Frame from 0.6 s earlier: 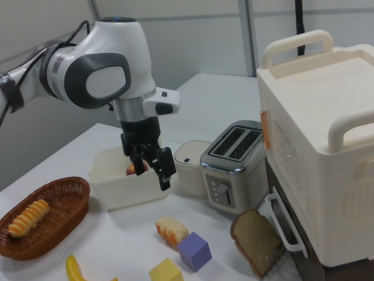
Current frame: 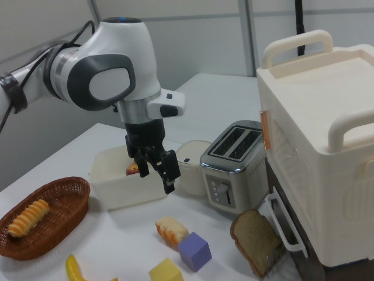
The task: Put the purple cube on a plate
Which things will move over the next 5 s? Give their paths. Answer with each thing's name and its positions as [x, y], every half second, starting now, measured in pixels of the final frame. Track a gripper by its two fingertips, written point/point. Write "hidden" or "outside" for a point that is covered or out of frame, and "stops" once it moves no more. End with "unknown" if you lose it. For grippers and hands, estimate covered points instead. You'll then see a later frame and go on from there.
purple cube: [195, 252] [195, 252] [195, 252] [195, 249] [195, 243] [195, 244] hidden hidden hidden hidden hidden
short glazed bread roll: [172, 231] [172, 231] [172, 231] [171, 230] [169, 227] [165, 227] stops
gripper: [170, 191]/[147, 177] [173, 214]/[150, 197] [186, 264]/[164, 247] [201, 266]/[178, 251] [206, 252]/[184, 240] [207, 247]/[192, 239] [225, 278]/[206, 268] outside outside [196, 235]/[165, 221] [152, 194]/[127, 185]

